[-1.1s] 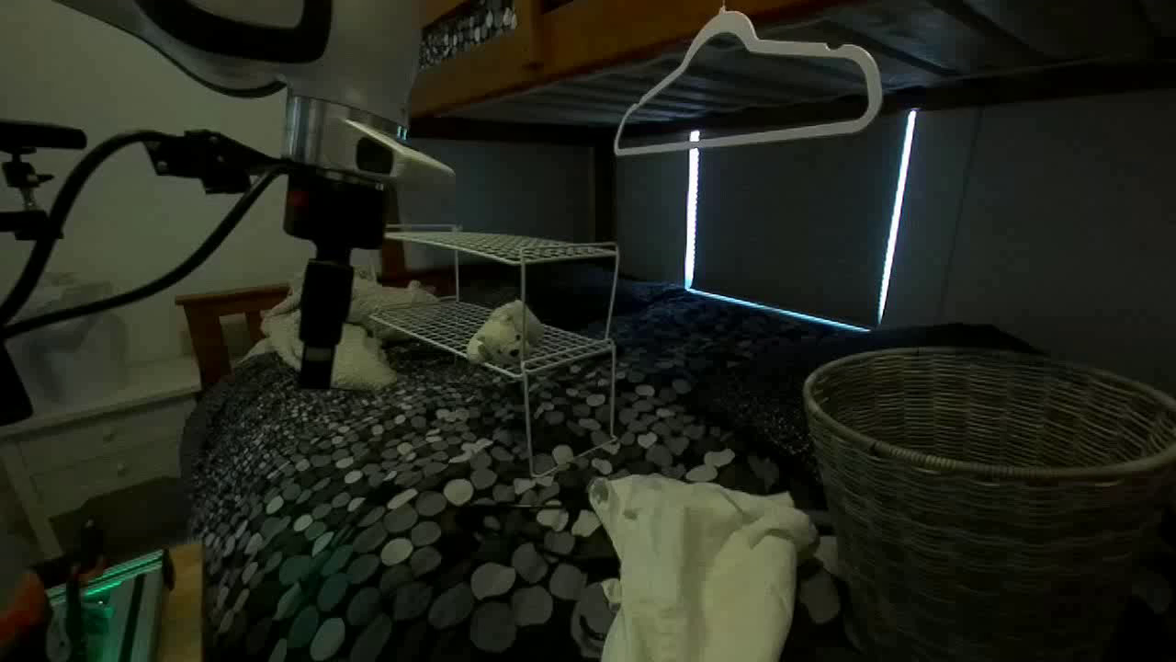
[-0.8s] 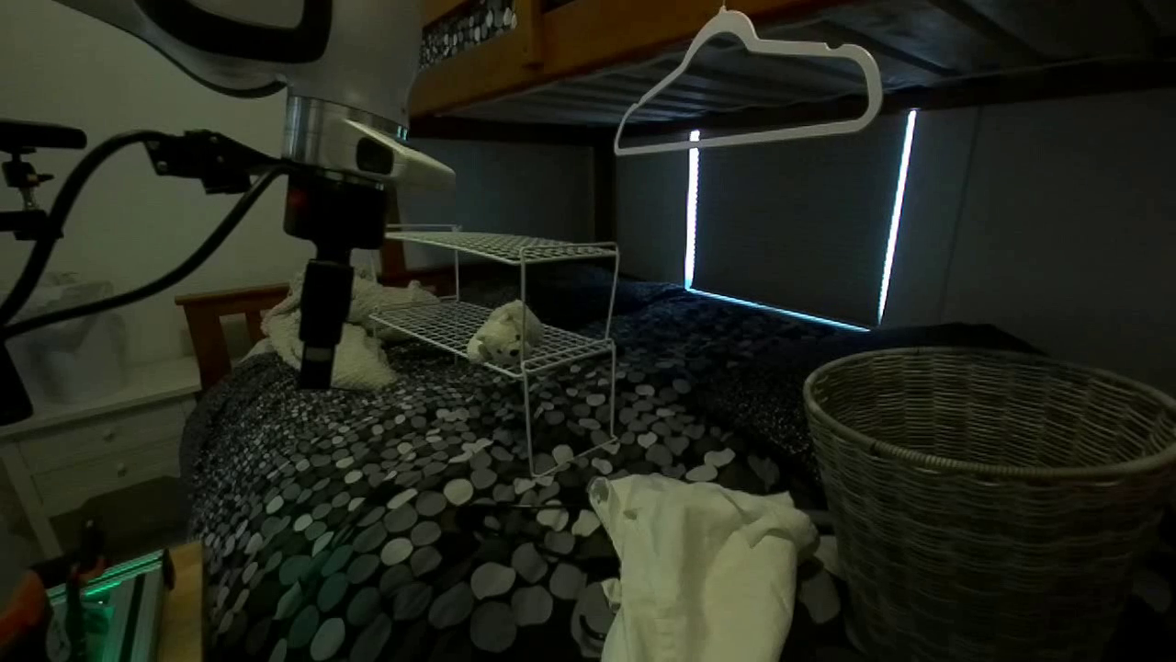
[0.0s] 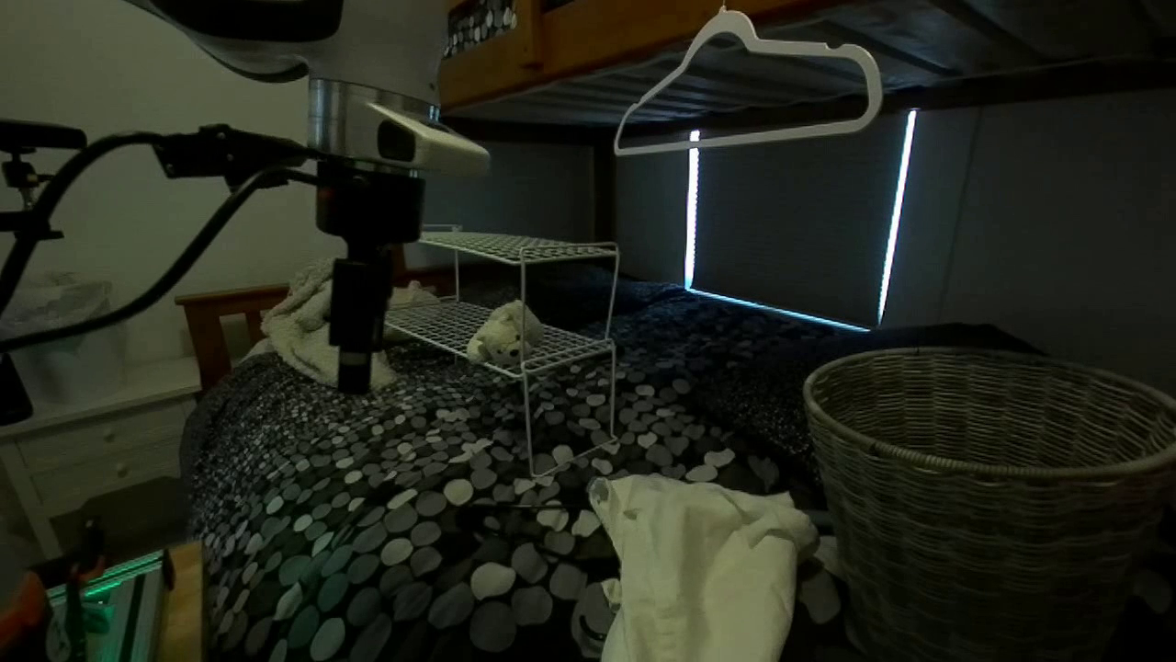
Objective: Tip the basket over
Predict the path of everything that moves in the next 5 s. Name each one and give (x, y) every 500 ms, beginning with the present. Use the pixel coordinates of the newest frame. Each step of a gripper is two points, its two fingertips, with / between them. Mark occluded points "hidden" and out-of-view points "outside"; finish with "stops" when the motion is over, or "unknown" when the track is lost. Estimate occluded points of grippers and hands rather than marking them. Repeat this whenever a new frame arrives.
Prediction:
woven wicker basket: (994, 513) (994, 513) (994, 513) (994, 513) (994, 513) (994, 513) (991, 513) (981, 511) (972, 510) (922, 521) (866, 534)
gripper: (357, 392)/(370, 355) (485, 404)/(501, 354) (577, 401)/(587, 352) (624, 383)/(631, 333) (755, 408)/(766, 345) (856, 468)/(876, 390) (899, 494)/(921, 409) (853, 527)/(877, 447) (790, 555)/(824, 482) (720, 572)/(763, 506) (662, 572)/(706, 515)

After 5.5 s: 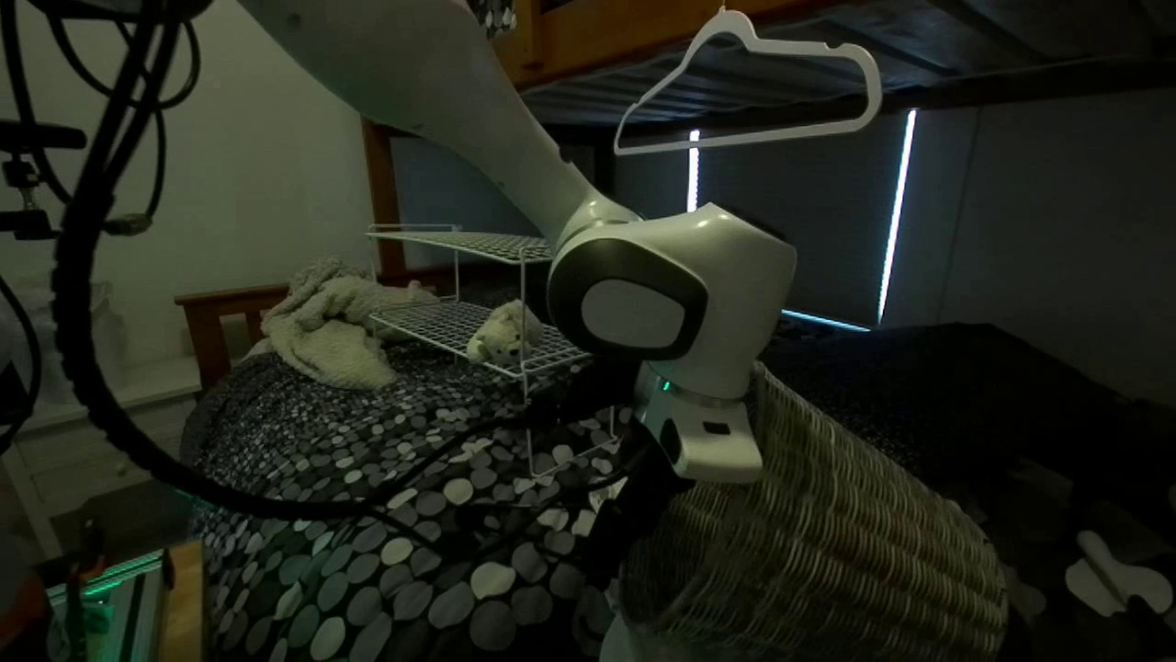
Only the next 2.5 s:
gripper: (599, 584)/(640, 535) (622, 576)/(651, 527) (646, 533)/(658, 486) (650, 525)/(667, 477) (662, 442)/(675, 409) (639, 385)/(657, 365)

